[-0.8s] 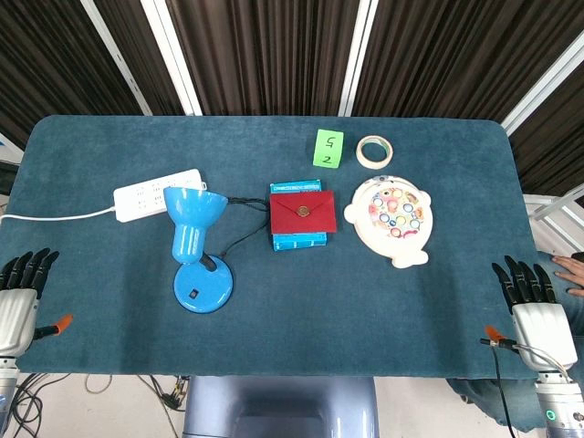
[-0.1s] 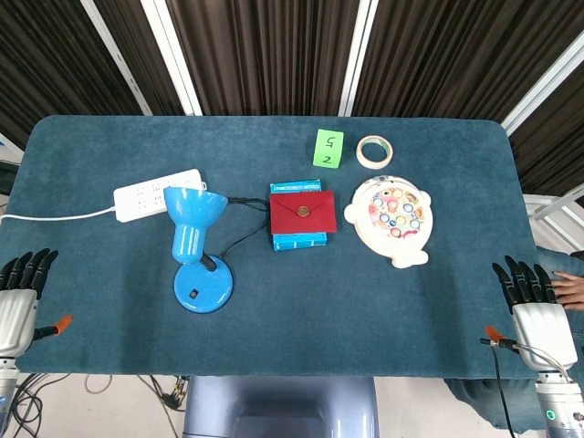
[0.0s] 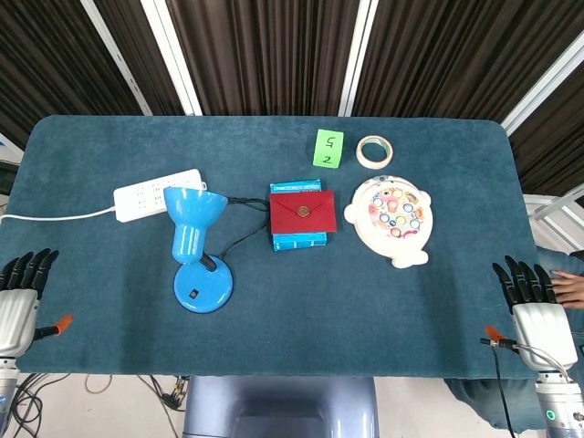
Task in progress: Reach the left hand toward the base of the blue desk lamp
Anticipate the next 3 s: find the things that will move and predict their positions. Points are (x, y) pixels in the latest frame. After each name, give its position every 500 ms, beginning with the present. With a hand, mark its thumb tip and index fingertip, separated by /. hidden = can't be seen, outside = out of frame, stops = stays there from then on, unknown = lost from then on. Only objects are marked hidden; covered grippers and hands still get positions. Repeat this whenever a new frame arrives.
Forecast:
left robot hand: (71, 316)/(57, 252) (101, 316)/(107, 270) (136, 323)/(154, 287) (161, 328)/(182, 293) (171, 327)/(193, 292) (172, 322)/(193, 288) (171, 318)/(189, 284)
human hand: (552, 271)/(551, 282) (559, 273)/(553, 284) (561, 273)/(554, 284) (555, 272)/(553, 282) (559, 277)/(558, 289) stops

